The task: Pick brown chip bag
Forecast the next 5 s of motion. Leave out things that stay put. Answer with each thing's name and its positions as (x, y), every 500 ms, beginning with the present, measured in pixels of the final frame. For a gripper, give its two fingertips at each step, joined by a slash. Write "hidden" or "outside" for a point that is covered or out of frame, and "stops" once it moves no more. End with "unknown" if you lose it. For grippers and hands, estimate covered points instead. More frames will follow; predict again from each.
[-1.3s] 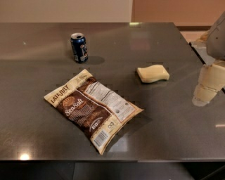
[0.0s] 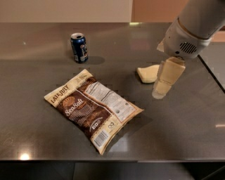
brown chip bag: (93, 107) (93, 107) (93, 107) (93, 107) (93, 107) (93, 107) (93, 105) (93, 102) (94, 100) (107, 79) (116, 53)
robot gripper: (158, 96)/(158, 49) (138, 103)/(142, 59) (123, 111)/(131, 69) (112, 120)/(123, 78) (103, 126)/(115, 86) (102, 125)/(113, 90) (101, 122)/(110, 94) (101, 119)/(107, 98) (102, 117)/(106, 101) (113, 91)/(116, 81) (125, 63)/(128, 53)

